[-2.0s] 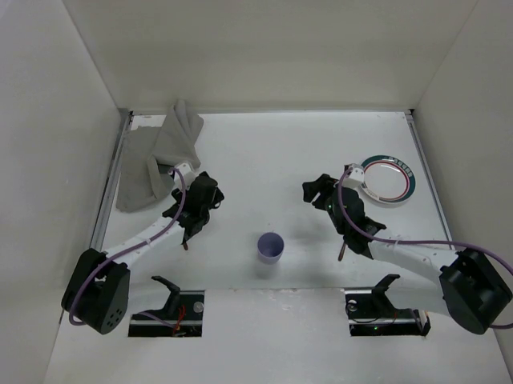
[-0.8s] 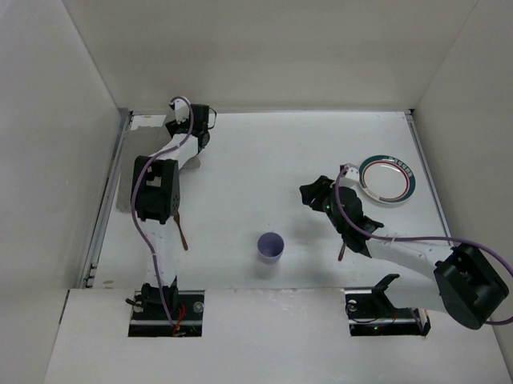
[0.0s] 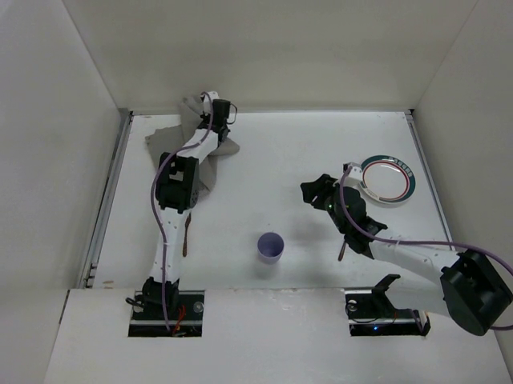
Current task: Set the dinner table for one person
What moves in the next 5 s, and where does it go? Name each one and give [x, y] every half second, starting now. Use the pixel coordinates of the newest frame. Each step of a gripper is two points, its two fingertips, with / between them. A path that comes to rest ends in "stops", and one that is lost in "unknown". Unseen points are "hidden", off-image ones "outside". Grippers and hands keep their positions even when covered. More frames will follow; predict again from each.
grey cloth placemat: [189, 151] [239, 156] [240, 156] [240, 156] [240, 156] [240, 156] [240, 156] [246, 157] [266, 159] [272, 161] [272, 161]
left gripper: [204, 117]/[210, 119] [261, 122]/[268, 125] [242, 118]/[261, 123] [216, 130]/[232, 148] [203, 154]/[215, 170] [204, 160]/[214, 175] [204, 166]/[211, 174] [206, 169]/[210, 173] [208, 164]/[211, 167] [206, 161]/[212, 167] [203, 153]/[216, 168]
right gripper: [302, 191]/[325, 174] [303, 191]/[326, 174] [299, 194]/[320, 176] [295, 185]/[317, 167] [289, 171]/[301, 155] [287, 173]/[278, 157] [281, 173]/[275, 163] [290, 169]/[288, 164] [328, 177]/[326, 171] [335, 191]/[333, 186] [335, 190]/[333, 185]

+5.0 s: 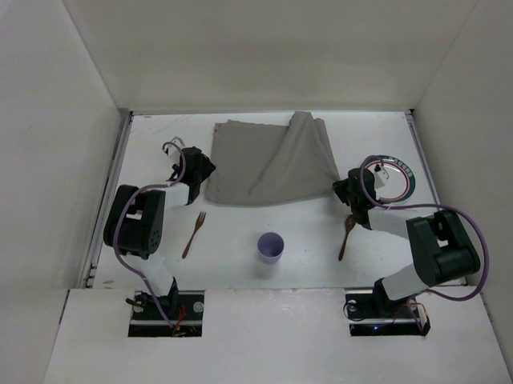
grey cloth placemat: [272, 161] [272, 161] [273, 162] [271, 162] [272, 162] [272, 162] [272, 162] [272, 162] [272, 162] [272, 164] [267, 174]
wooden fork: [194, 234] [194, 234] [194, 234] [194, 234] [194, 234] [194, 234] [189, 234] [183, 234] stops
left gripper: [203, 154]/[216, 168] [205, 140]/[222, 158] [217, 158]/[221, 162] [211, 158]/[215, 163] [200, 166]/[212, 179] [199, 206]/[214, 219] [191, 219]/[206, 226] [198, 212]/[210, 218] [221, 189]/[234, 199] [226, 196]/[230, 201] [220, 209]/[224, 214]
right gripper: [335, 190]/[333, 185] [335, 191]/[334, 186] [336, 194]/[335, 189] [335, 197]/[336, 191] [330, 196]/[351, 181] [321, 197]/[343, 180] [321, 195]/[344, 178] [318, 196]/[340, 179] [314, 198]/[334, 182] [316, 205]/[318, 200] [313, 213]/[316, 209]

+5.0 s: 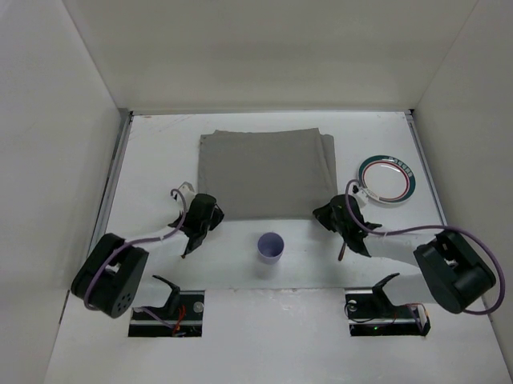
grey cloth placemat: [267, 174] [267, 185] stops
white plate with green rim: [386, 179] [386, 179] [386, 179] [386, 179] [386, 179] [386, 179] [386, 177] [379, 154] [288, 160] [267, 179] [265, 179]
left gripper: [220, 210]/[224, 214] [215, 214]/[223, 224] [205, 202]/[224, 223] [215, 194]/[232, 218] [219, 192]/[235, 213] [219, 191]/[237, 208] [217, 190]/[236, 205] [213, 187]/[234, 201] [209, 188]/[230, 201] [204, 187]/[227, 199] [204, 188]/[228, 200]
right gripper: [313, 214]/[316, 210] [315, 222]/[323, 214] [324, 220]/[342, 202] [341, 222]/[352, 203] [372, 204]/[385, 190] [387, 196]/[399, 188] [392, 196]/[399, 191] [389, 180]/[391, 174] [311, 175]/[312, 170] [290, 188]/[292, 183] [287, 190]/[290, 185]

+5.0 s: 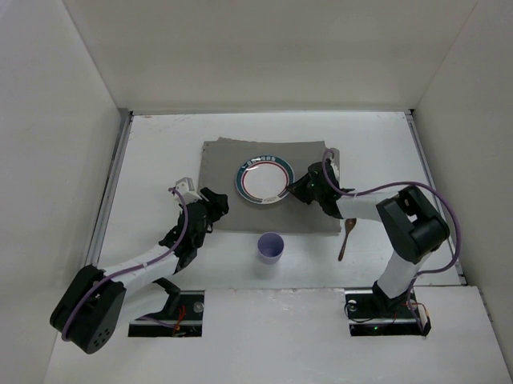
purple cup: [270, 247] [270, 247] [270, 247] [271, 243] [282, 202] [309, 157] [314, 154] stops
left gripper: [204, 188]/[228, 200] [204, 190]/[226, 204] [197, 196]/[217, 214] [198, 205]/[212, 218] [197, 207]/[214, 222] [192, 202]/[214, 219] [193, 202]/[214, 221] [194, 203]/[215, 222] [196, 208]/[215, 224] [201, 215]/[218, 227] [200, 208]/[219, 222]
right gripper: [287, 190]/[289, 185] [286, 195]/[302, 177] [276, 228]/[284, 203] [282, 242]/[278, 228] [294, 200]/[300, 193] [318, 157]/[323, 153] [320, 154]/[325, 150] [317, 149]/[327, 139] [325, 172]/[340, 147] [336, 213]/[352, 189] [339, 225]/[345, 201]

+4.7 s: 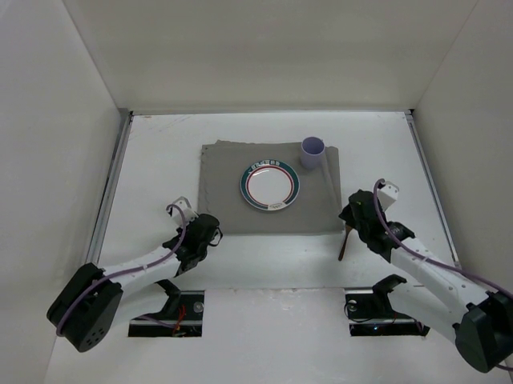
wooden spoon: [347, 236] [347, 236] [347, 236] [349, 226] [334, 211] [311, 200] stops
left gripper: [201, 216]/[219, 229] [199, 205]/[219, 219] [197, 197]/[220, 211] [196, 197]/[219, 212] [194, 197]/[216, 212] [193, 197]/[215, 213] [195, 196]/[215, 216] [189, 203]/[209, 221] [183, 212]/[201, 226] [179, 222]/[193, 232] [175, 228]/[183, 232]
right gripper: [340, 216]/[355, 195] [338, 229]/[341, 203] [339, 238]/[338, 219] [344, 228]/[351, 225] [330, 212]/[337, 210] [307, 198]/[314, 197] [306, 195]/[316, 194] [310, 200]/[322, 185] [314, 204]/[328, 177] [307, 194]/[327, 177] [306, 194]/[328, 178]

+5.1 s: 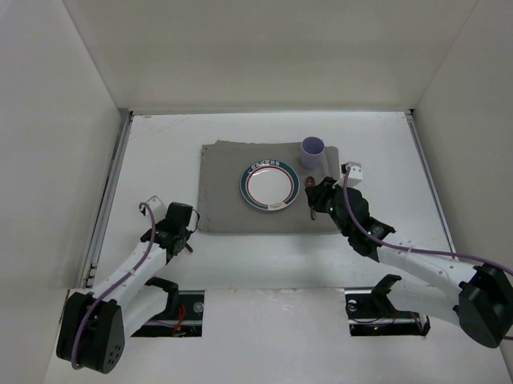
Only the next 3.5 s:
wooden fork: [175, 233] [209, 199] [222, 191] [222, 195] stops
left gripper: [172, 229]/[180, 232] [206, 197]/[212, 199] [219, 189]/[225, 191] [219, 194]/[225, 195] [214, 191]/[229, 195] [208, 176]/[223, 197] [180, 178]/[204, 202] [165, 189]/[192, 209]
right gripper: [306, 194]/[328, 178] [307, 194]/[328, 178] [308, 194]/[330, 178] [310, 194]/[331, 178] [311, 194]/[332, 178] [317, 193]/[338, 176] [332, 192]/[357, 172] [350, 186]/[378, 168]

